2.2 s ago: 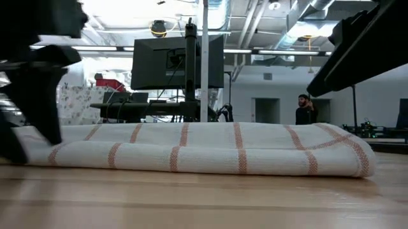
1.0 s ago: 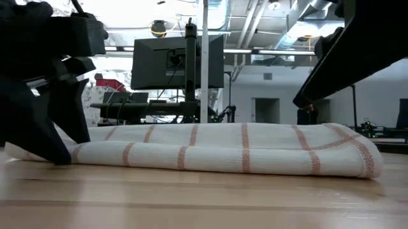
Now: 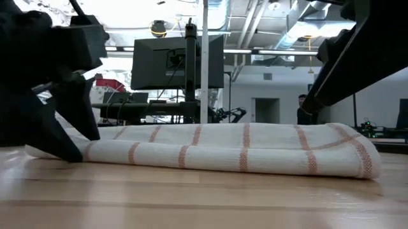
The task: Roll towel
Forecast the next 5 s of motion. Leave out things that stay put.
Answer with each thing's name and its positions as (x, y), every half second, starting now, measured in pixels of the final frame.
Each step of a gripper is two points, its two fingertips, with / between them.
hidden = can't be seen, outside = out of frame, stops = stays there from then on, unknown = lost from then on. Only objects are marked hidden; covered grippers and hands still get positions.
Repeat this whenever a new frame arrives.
white towel with red stripes: (205, 149) (205, 149) (205, 148) (207, 148) (209, 150) (207, 147) (206, 127) (204, 139) (204, 137) (199, 137) (194, 138)
robot's left gripper: (96, 140)/(81, 157) (102, 144)/(88, 161) (101, 145)/(87, 162) (104, 149)/(92, 167) (84, 170)/(84, 170) outside (13, 122)/(13, 122) (52, 118)/(52, 118) (73, 128)/(73, 128) (76, 147)/(76, 142) (74, 152)/(75, 141)
robot's right gripper: (315, 103)/(303, 110) (330, 130)/(302, 120) (293, 175)/(282, 149) (304, 178)/(298, 154) (312, 179)/(312, 178) (400, 158)/(400, 158) (337, 113)/(337, 113) (310, 86)/(310, 86) (316, 120)/(316, 120) (309, 143)/(313, 150) (269, 64)/(275, 82)

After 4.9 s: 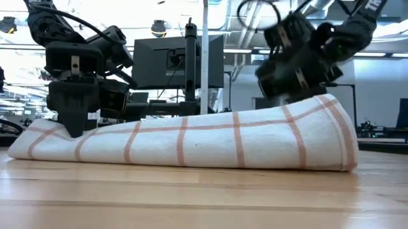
white towel with red stripes: (194, 138) (194, 138) (193, 139) (190, 139) (196, 139) (199, 139) (202, 139) (226, 140) stops
robot's left gripper: (73, 153)/(73, 141) (76, 152)/(77, 141) (85, 146)/(86, 135) (97, 111)/(97, 100) (111, 77)/(110, 65) (106, 55)/(102, 39) (92, 125)/(88, 116) (123, 127)/(124, 122) (122, 123)/(123, 118) (130, 64)/(129, 59) (135, 24)/(135, 24)
robot's right gripper: (277, 81)/(285, 100) (248, 12)/(248, 14) (292, 139)/(292, 139) (305, 157)/(305, 157) (295, 142)/(295, 142) (287, 108)/(287, 108) (299, 141)/(299, 141) (316, 147)/(316, 147) (309, 142)/(309, 142) (291, 52)/(291, 52) outside

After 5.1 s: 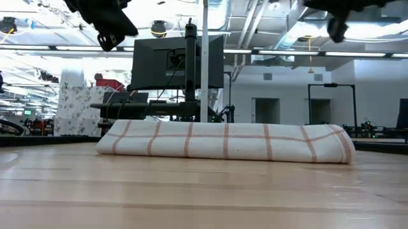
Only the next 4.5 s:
robot's left gripper: (137, 32)/(137, 32) (145, 30)/(145, 30) (149, 22)/(149, 22) (144, 28)/(144, 28) (113, 68)/(113, 67) (97, 62)/(97, 62) (102, 55)/(102, 55) stops
robot's right gripper: (304, 3)/(304, 3) (322, 32)/(322, 32) (317, 58)/(317, 58) (317, 69)/(317, 69) stops

